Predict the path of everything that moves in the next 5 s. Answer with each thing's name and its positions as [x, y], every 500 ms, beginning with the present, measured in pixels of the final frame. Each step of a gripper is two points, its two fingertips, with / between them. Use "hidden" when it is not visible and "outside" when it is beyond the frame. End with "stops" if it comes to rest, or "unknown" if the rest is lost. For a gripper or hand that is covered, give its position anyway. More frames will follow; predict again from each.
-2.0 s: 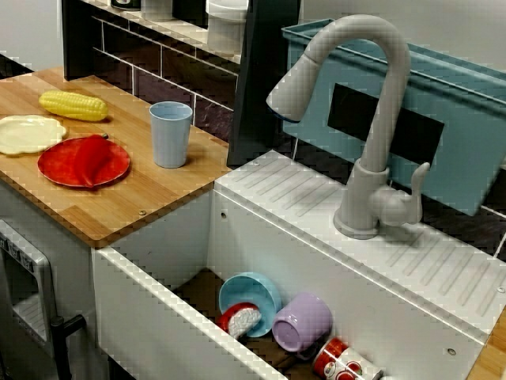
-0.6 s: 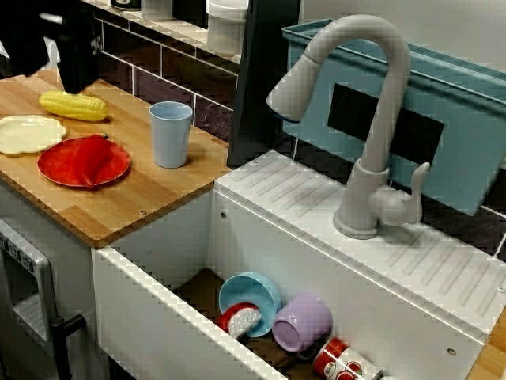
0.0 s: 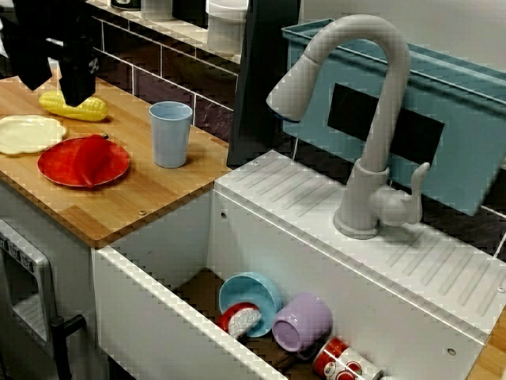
black robot gripper: [32, 88]/[74, 105] [42, 99]/[86, 112] [48, 105]/[93, 114] [47, 101]/[92, 109] [48, 97]/[92, 105] [57, 105]/[101, 111] [63, 118]/[108, 124] [65, 134]/[108, 141] [68, 142]/[111, 149] [63, 148]/[105, 155] [60, 151]/[99, 159]

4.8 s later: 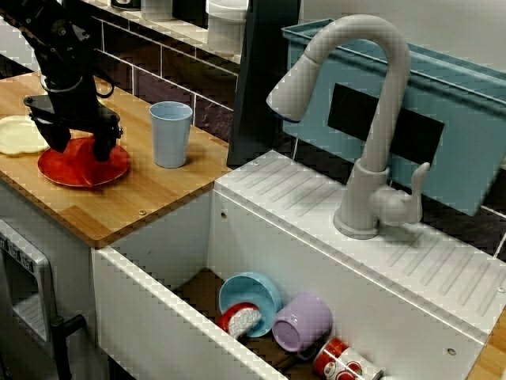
red chili pepper: [89, 159] [84, 156] [79, 153] [67, 139] [48, 116] [29, 94] [18, 101] [19, 120] [22, 122] [33, 123] [33, 123]
black robot gripper: [60, 151]/[101, 159] [60, 152]/[97, 159] [60, 153]/[93, 159] [52, 144]/[82, 149] [34, 121]/[63, 127] [15, 99]/[45, 104] [2, 95]/[32, 100] [0, 94]/[34, 99] [1, 99]/[41, 104] [2, 100]/[43, 107] [5, 96]/[43, 102]

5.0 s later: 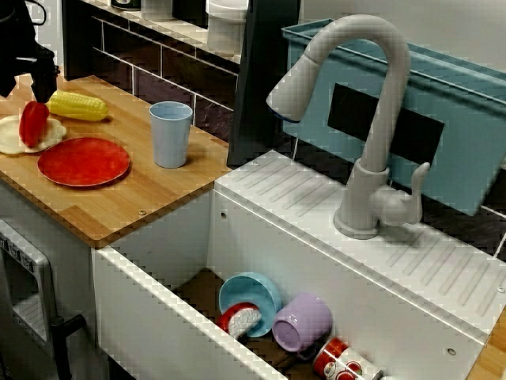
black robot gripper: [5, 96]/[43, 102] [22, 89]/[56, 97] [43, 97]/[81, 103] [65, 105]/[106, 109] [79, 97]/[118, 103] [86, 98]/[123, 103] [100, 104]/[135, 110] [108, 104]/[141, 111] [111, 104]/[142, 114] [115, 106]/[140, 114] [122, 107]/[136, 112]

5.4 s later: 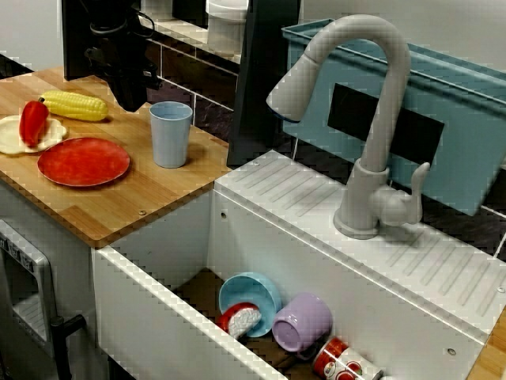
black robot gripper: [127, 108]/[134, 111] [135, 113]/[141, 115] [140, 116]/[146, 117] [142, 117]/[152, 116] [140, 122]/[154, 120] [133, 119]/[148, 116] [117, 110]/[129, 107] [113, 95]/[125, 93] [131, 99]/[142, 97] [140, 110]/[152, 108] [148, 127]/[160, 125]

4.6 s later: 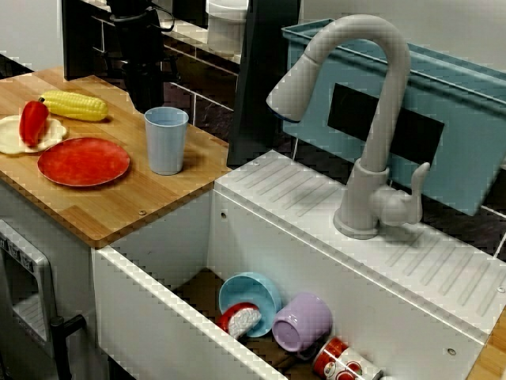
light blue cup: [166, 139] [186, 165] [217, 248] [207, 282] [205, 288] stops
black robot gripper: [142, 112]/[154, 111] [150, 132]/[162, 130] [146, 142]/[159, 139] [121, 129]/[133, 127] [91, 117]/[111, 118] [59, 105]/[90, 110] [32, 97]/[70, 104] [9, 87]/[47, 93] [6, 85]/[43, 90] [7, 92]/[45, 97] [8, 102]/[46, 108]

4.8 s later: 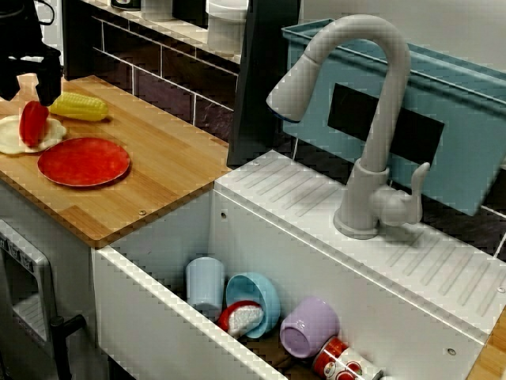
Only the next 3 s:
red chili pepper: [33, 123] [33, 123] [33, 123] [33, 123] [33, 123] [34, 120] [35, 109]
black robot gripper: [8, 100]/[46, 105] [8, 106]/[46, 112] [7, 113]/[46, 118] [11, 120]/[49, 126] [16, 126]/[51, 131] [19, 124]/[48, 129] [21, 114]/[50, 118]

